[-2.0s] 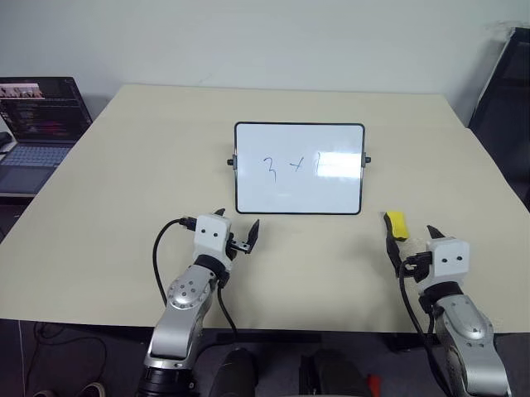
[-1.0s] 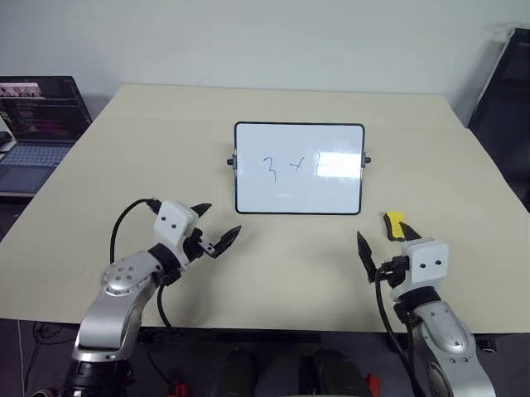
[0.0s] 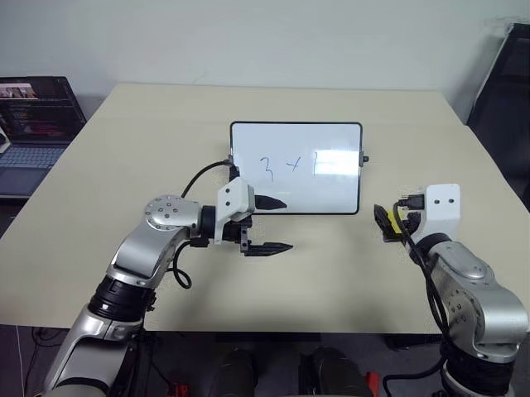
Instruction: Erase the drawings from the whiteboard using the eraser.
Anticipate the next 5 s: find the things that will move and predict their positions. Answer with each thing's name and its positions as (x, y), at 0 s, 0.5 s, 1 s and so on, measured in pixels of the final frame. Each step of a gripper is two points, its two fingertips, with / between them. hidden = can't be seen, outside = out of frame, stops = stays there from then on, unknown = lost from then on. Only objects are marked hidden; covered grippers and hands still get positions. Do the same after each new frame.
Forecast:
yellow and black eraser: (395, 226) (395, 226) (395, 226) (397, 220) (347, 186) (319, 155) (319, 158) (321, 168) (321, 168) (332, 183) (343, 198)
left gripper: (287, 206)/(293, 246) (291, 207)/(292, 248) (289, 209)/(291, 251) (282, 203)/(289, 242) (249, 184)/(270, 212) (252, 172)/(273, 201) (257, 173)/(278, 203) (255, 184)/(276, 214) (242, 195)/(264, 221) (227, 188)/(254, 209) (213, 181)/(245, 198)
right gripper: (374, 204)/(412, 212) (377, 214)/(412, 218) (378, 220)/(412, 222) (386, 213)/(405, 214) (336, 189)/(354, 179) (312, 160)/(327, 150) (314, 163)/(328, 154) (316, 174)/(329, 163) (316, 174)/(330, 163) (324, 186)/(340, 177) (331, 198)/(349, 191)

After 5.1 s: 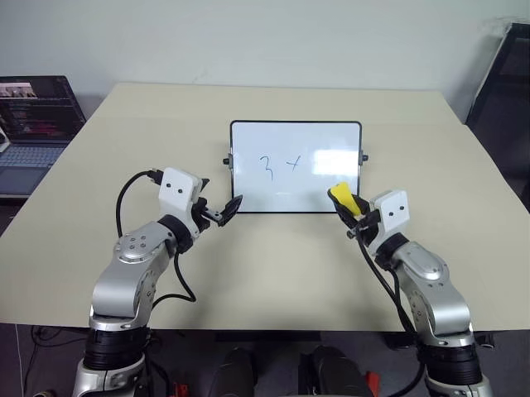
yellow and black eraser: (345, 201) (333, 191) (315, 178) (296, 165) (301, 167) (302, 169) (302, 168) (302, 154) (301, 167) (305, 165) (326, 207)
left gripper: (210, 179)/(243, 195) (216, 182)/(248, 199) (224, 185)/(254, 203) (232, 188)/(260, 208) (235, 189)/(263, 209) (237, 191)/(265, 212) (237, 192)/(265, 213) (240, 193)/(267, 214) (236, 192)/(264, 211) (212, 182)/(243, 198) (200, 187)/(233, 200)
right gripper: (333, 201)/(351, 194) (323, 193)/(339, 184) (308, 183)/(322, 172) (293, 172)/(305, 160) (297, 175)/(308, 162) (298, 176)/(309, 163) (298, 175)/(308, 161) (298, 161)/(309, 148) (296, 174)/(308, 162) (291, 169)/(308, 159) (315, 210)/(330, 198)

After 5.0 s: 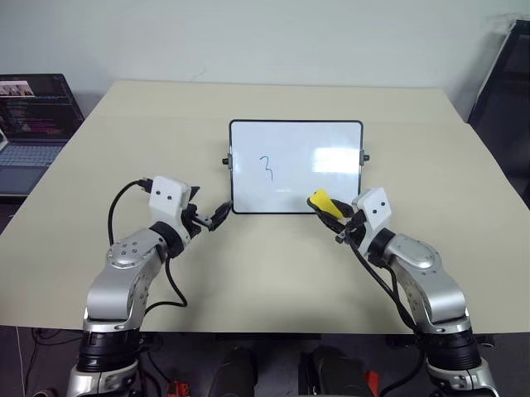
yellow and black eraser: (326, 207) (335, 201) (282, 169) (264, 154) (259, 161) (277, 162) (267, 172) (268, 174) (275, 174) (273, 174) (267, 180)
left gripper: (200, 187)/(233, 200) (208, 197)/(238, 213) (213, 190)/(243, 207) (217, 182)/(246, 203) (222, 183)/(250, 205) (224, 185)/(251, 208) (223, 188)/(251, 211) (223, 193)/(250, 214) stops
right gripper: (315, 210)/(330, 198) (323, 204)/(338, 193) (277, 176)/(288, 161) (261, 161)/(272, 147) (257, 169)/(266, 155) (273, 169)/(283, 156) (266, 180)/(271, 164) (267, 181)/(272, 165) (274, 181)/(279, 165) (272, 182)/(277, 166) (267, 187)/(272, 170)

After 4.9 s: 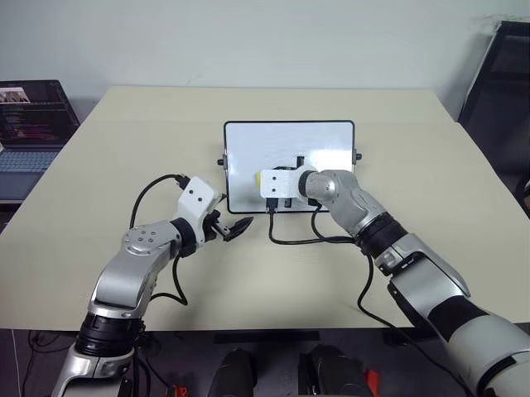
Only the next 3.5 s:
yellow and black eraser: (267, 179) (267, 182) (292, 187) (357, 189) (391, 210) (396, 218) (393, 221) (390, 221)
left gripper: (227, 195)/(253, 217) (225, 192)/(252, 213) (228, 190)/(253, 213) (269, 180)/(290, 208) (326, 203)/(333, 241) (337, 204)/(342, 243) (309, 195)/(324, 226) (262, 184)/(290, 204)
right gripper: (267, 187)/(272, 170) (267, 189)/(272, 172) (291, 195)/(298, 177) (349, 196)/(366, 185) (380, 211)/(400, 206) (383, 214)/(408, 213) (362, 219)/(396, 214) (339, 225)/(373, 212)

